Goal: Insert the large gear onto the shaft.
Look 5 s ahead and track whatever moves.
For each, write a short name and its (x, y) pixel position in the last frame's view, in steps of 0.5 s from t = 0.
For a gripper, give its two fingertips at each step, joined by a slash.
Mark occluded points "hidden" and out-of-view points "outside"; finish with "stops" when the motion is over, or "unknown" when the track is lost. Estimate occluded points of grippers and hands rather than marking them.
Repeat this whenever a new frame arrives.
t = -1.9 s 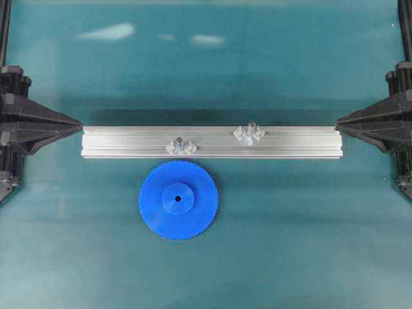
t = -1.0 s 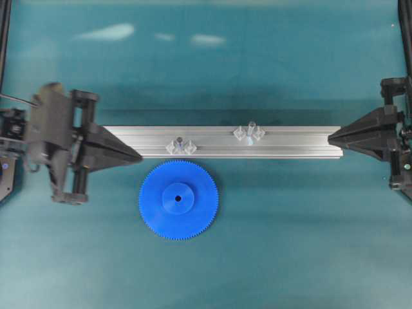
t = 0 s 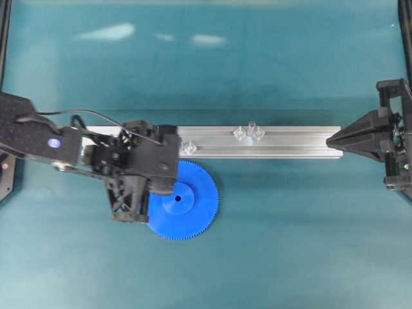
robot's left gripper: (167, 186)/(167, 187) (169, 190)/(169, 191) (176, 197)/(175, 198) (181, 199)/(181, 200) (176, 198)/(176, 201) (168, 178)/(167, 220) (184, 180)/(184, 222) (184, 180)/(183, 223) (180, 182)/(179, 223) (180, 182)/(179, 223) (180, 186)/(179, 219)

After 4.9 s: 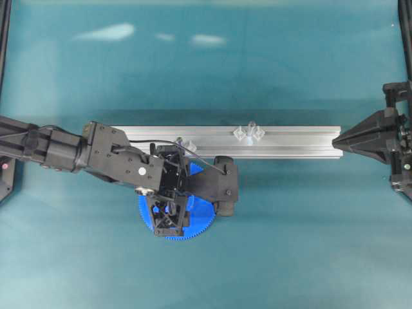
large blue gear: (178, 200) (178, 200) (182, 200) (192, 185) (201, 170) (214, 149) (233, 134) (251, 122) (253, 120) stops
robot's left gripper: (180, 185)/(179, 220) (180, 186)/(179, 219) (184, 184)/(184, 219) (195, 175)/(192, 212) (203, 154)/(199, 193) (217, 127)/(212, 166) (238, 114)/(231, 152) (257, 104)/(250, 141) (263, 106)/(256, 142) (261, 105)/(254, 140) (260, 101)/(254, 135)
robot's right gripper: (334, 146)/(333, 141) (334, 146)/(333, 141) (337, 145)/(336, 140) (338, 145)/(338, 140) (340, 145)/(339, 140) stops

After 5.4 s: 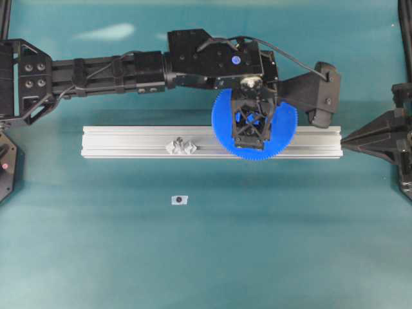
large blue gear: (255, 118) (258, 131) (256, 131) (254, 128) (252, 121) (252, 121) (252, 121) (252, 122) (252, 123) stops
robot's left gripper: (262, 104)/(257, 139) (266, 115)/(262, 151) (257, 114)/(253, 149) (253, 109)/(250, 144) (249, 101)/(247, 135) (250, 101)/(248, 135) (251, 101)/(248, 136) (253, 103)/(249, 138) (252, 103)/(248, 138) (254, 100)/(249, 141) (255, 103)/(249, 144)

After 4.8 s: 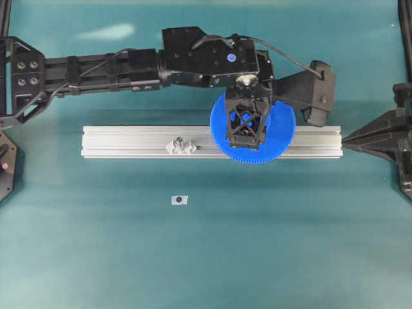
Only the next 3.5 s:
robot's left gripper: (254, 99)/(249, 141) (256, 107)/(250, 148) (259, 106)/(254, 147) (259, 106)/(254, 147) (267, 104)/(263, 145) (267, 104)/(262, 146) (268, 96)/(265, 140) (267, 95)/(264, 140)

